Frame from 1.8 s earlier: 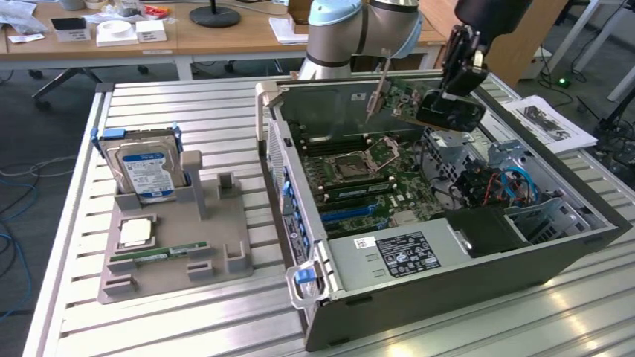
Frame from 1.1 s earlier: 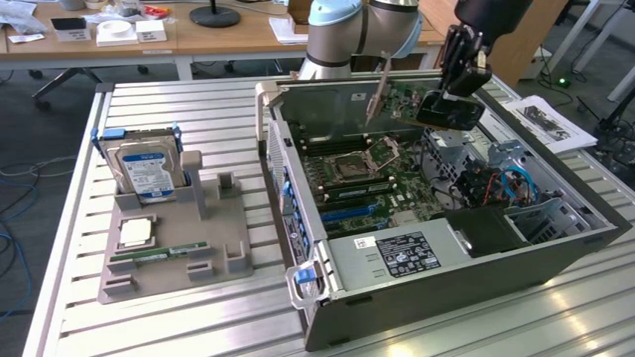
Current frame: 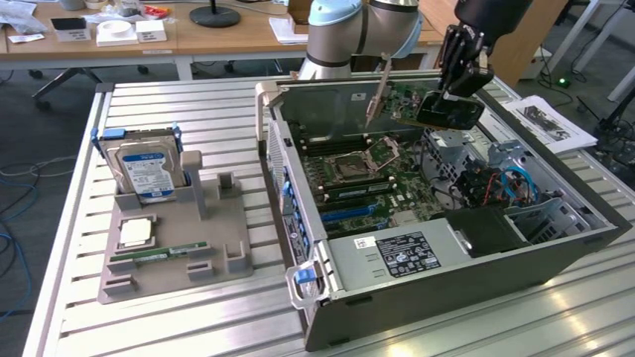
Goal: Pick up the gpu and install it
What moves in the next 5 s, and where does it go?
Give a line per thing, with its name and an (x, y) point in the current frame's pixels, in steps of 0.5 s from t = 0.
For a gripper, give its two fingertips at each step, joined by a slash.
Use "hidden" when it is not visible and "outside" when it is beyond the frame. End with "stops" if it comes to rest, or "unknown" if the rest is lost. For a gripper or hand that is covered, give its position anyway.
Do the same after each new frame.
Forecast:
green and black graphics card: (428, 105) (426, 106) (425, 107) (424, 108) (424, 109) (423, 111) (422, 113) (421, 115) (420, 117) stops
gripper: (438, 103)/(440, 110) (437, 103)/(440, 110) (436, 103)/(440, 110) (436, 104)/(441, 111) (436, 104)/(441, 111) (435, 105)/(441, 112) (435, 107)/(441, 114) (432, 108)/(437, 115) stops

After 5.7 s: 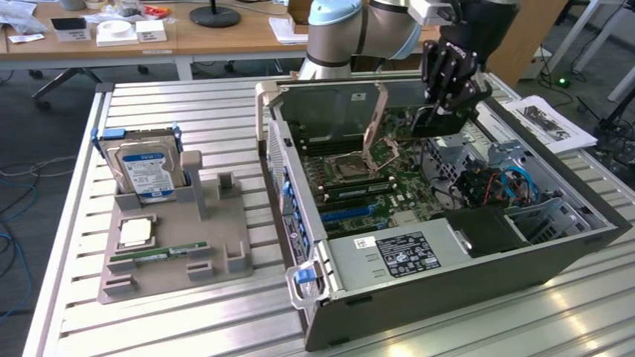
green and black graphics card: (418, 123) (416, 127) (414, 130) (412, 131) (412, 132) (406, 133) (401, 134) (395, 135) (392, 139) (389, 144) (386, 148)
gripper: (427, 116)/(433, 123) (426, 119)/(431, 126) (424, 122)/(430, 130) (424, 124)/(429, 131) (423, 124)/(428, 132) (419, 125)/(424, 133) (413, 127)/(418, 134) (407, 128)/(412, 135) (403, 131)/(408, 139) (400, 136)/(404, 143) (397, 140)/(401, 148)

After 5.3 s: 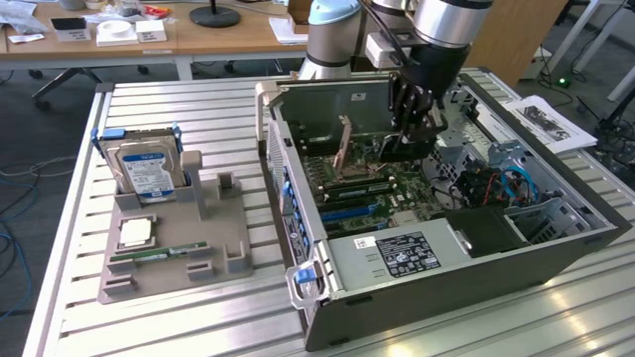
green and black graphics card: (384, 151) (382, 154) (380, 157) (378, 161) (376, 163) (375, 166) (374, 167) (375, 169) (375, 171) (374, 174) (372, 177)
gripper: (395, 143)/(399, 150) (393, 146)/(397, 154) (391, 149)/(395, 157) (389, 153)/(393, 160) (387, 156)/(391, 164) (385, 159)/(389, 166) (385, 160)/(389, 168) (387, 163)/(391, 170) (388, 165)/(392, 173) (385, 171)/(389, 179) (385, 171)/(389, 179)

